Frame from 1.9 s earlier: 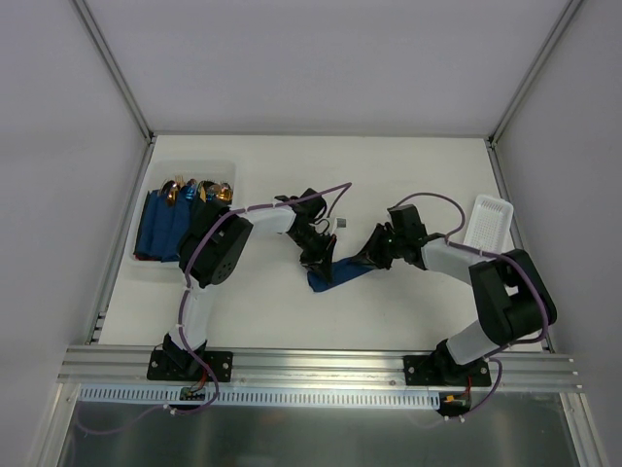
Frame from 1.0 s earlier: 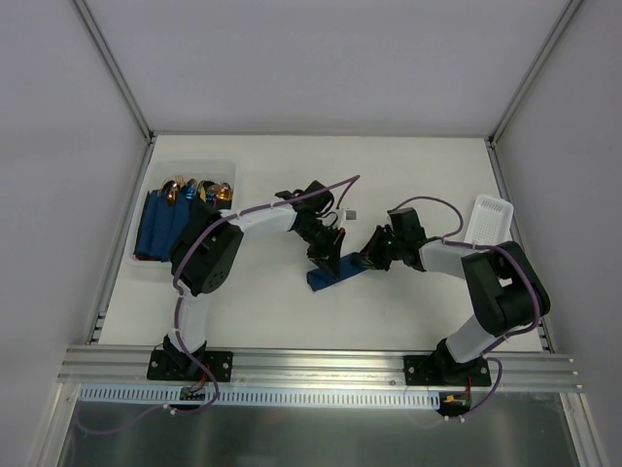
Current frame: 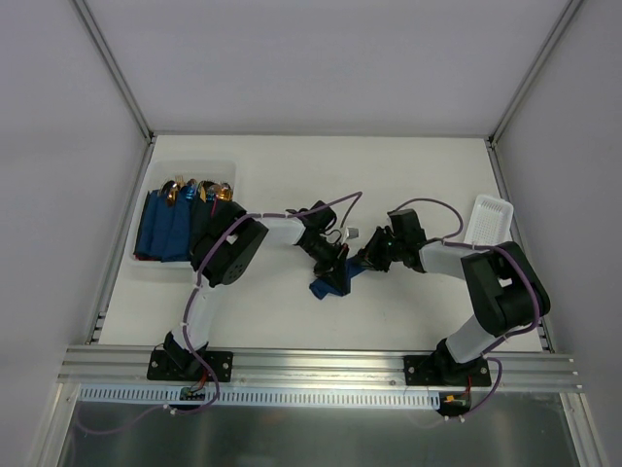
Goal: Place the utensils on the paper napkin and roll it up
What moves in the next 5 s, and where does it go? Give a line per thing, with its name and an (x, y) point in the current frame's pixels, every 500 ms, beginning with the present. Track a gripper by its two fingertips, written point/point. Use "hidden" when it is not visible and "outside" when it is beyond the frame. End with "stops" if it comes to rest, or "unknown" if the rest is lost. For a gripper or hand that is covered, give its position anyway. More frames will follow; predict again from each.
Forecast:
robot's left gripper: (345, 294)/(345, 294) (345, 293)/(345, 293) (345, 293)/(345, 293) (345, 293)/(345, 293) (343, 291)/(343, 291) (334, 263)/(337, 264) (322, 290)/(322, 290) stops
robot's right gripper: (352, 263)/(352, 263) (362, 254)/(364, 256) (355, 258)/(355, 259) (344, 264)/(345, 265) (343, 271)/(343, 271) (339, 271)/(339, 271) (339, 271)/(339, 271) (344, 273)/(349, 275) (350, 280)/(360, 286) (344, 270)/(351, 275) (344, 271)/(344, 271)

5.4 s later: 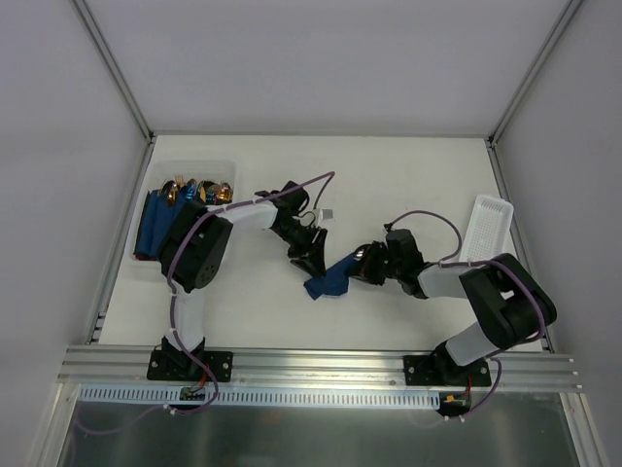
blue napkin roll with utensils: (336, 271) (339, 274) (339, 273) (339, 272) (339, 269) (339, 265) (339, 259) (339, 258) (340, 257) (340, 244) (340, 236)
robot's left gripper: (318, 275)/(325, 275) (321, 259)/(331, 260) (332, 271)/(341, 272) (334, 273)/(343, 273) (330, 269)/(340, 263) (336, 270)/(343, 258) (344, 259)/(349, 241) (346, 254)/(348, 243) (348, 245)/(349, 243) (348, 235)/(348, 233) (348, 221)/(348, 220)
robot's right gripper: (347, 272)/(347, 272) (349, 273)/(349, 273) (349, 272)/(349, 272) (348, 268)/(348, 268) (347, 265)/(347, 265) (344, 256)/(344, 256) (343, 255)/(343, 255) (345, 253)/(345, 253) (350, 251)/(350, 251) (350, 248)/(357, 250) (353, 236)/(366, 242)

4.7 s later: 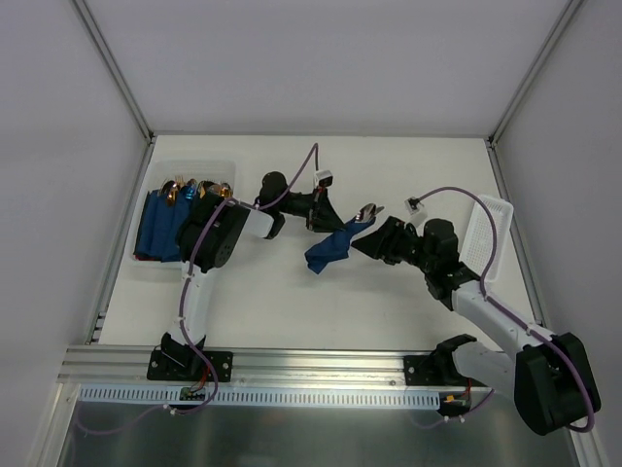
blue napkin roll with utensils: (340, 239) (341, 234) (341, 228) (341, 224) (338, 227) (336, 230) (332, 230) (333, 226) (330, 218) (323, 198) (318, 191)
robot's left gripper: (346, 229)/(347, 227) (347, 217)/(347, 216) (345, 216)/(346, 215) (345, 211)/(345, 210) (342, 212)/(344, 209) (339, 221)/(342, 217) (344, 227)/(345, 227) (346, 222)/(346, 221) (342, 214)/(343, 212) (330, 193)/(332, 192) (325, 185)/(326, 185)
robot's right gripper: (353, 242)/(363, 245) (353, 228)/(366, 234) (340, 223)/(354, 229) (337, 227)/(337, 227) (336, 228)/(336, 228) (333, 234)/(333, 234) (329, 235)/(329, 235) (330, 232)/(330, 232) (335, 235)/(339, 234) (368, 217)/(371, 217) (314, 206)/(320, 205)

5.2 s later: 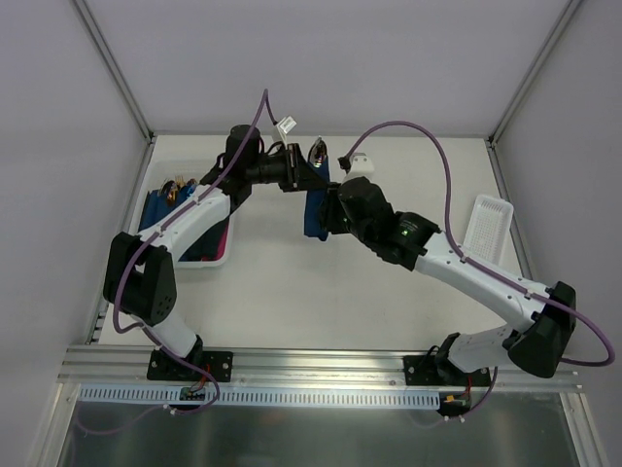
robot's left gripper: (326, 184)/(328, 184) (331, 178)/(332, 178) (334, 178)/(335, 177) (338, 180)/(339, 179) (338, 183)/(339, 181) (320, 190)/(324, 186) (325, 195)/(325, 189) (330, 205)/(330, 199) (331, 201)/(330, 197) stops
robot's right gripper: (319, 212)/(328, 211) (328, 209)/(341, 210) (329, 206)/(343, 207) (329, 206)/(337, 206) (331, 207)/(331, 207) (330, 203)/(330, 203) (324, 199)/(324, 199) (323, 199)/(323, 199) (323, 202)/(323, 202) stops

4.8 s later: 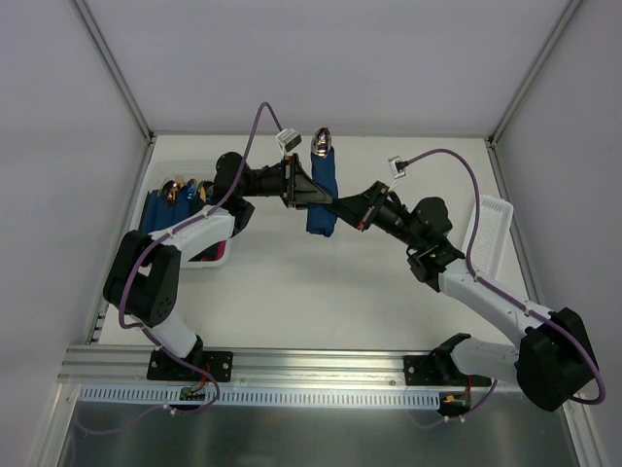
blue napkin roll with utensils: (323, 183) (323, 184) (322, 186) (313, 182) (272, 179) (192, 198) (192, 209) (195, 215) (197, 219) stops
robot's left gripper: (332, 199)/(331, 197) (332, 197)/(332, 196) (330, 198)/(330, 197) (323, 195)/(323, 194) (281, 193)/(282, 193) (200, 211)/(202, 211) (198, 223)/(200, 223) (201, 227)/(203, 226) (203, 231)/(204, 231) stops
robot's right gripper: (325, 202)/(325, 202) (326, 204)/(326, 204) (324, 207)/(325, 207) (322, 216)/(330, 213) (335, 217)/(347, 214) (335, 223)/(347, 221) (334, 227)/(347, 226) (334, 228)/(347, 227) (334, 230)/(347, 229) stops

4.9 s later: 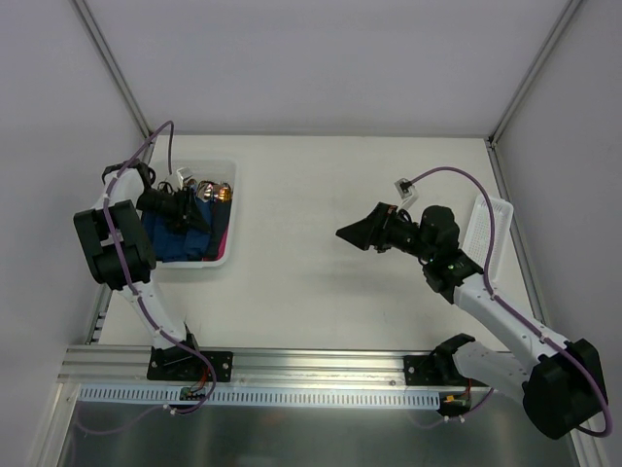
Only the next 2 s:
robot's left gripper: (204, 233)/(210, 230) (195, 232)/(206, 228) (174, 220)/(195, 218) (183, 179)/(214, 193) (257, 188)/(282, 203)
robot's right gripper: (338, 231)/(351, 231) (339, 230)/(352, 230) (341, 235)/(356, 234) (359, 240)/(383, 239) (390, 239)/(422, 240)

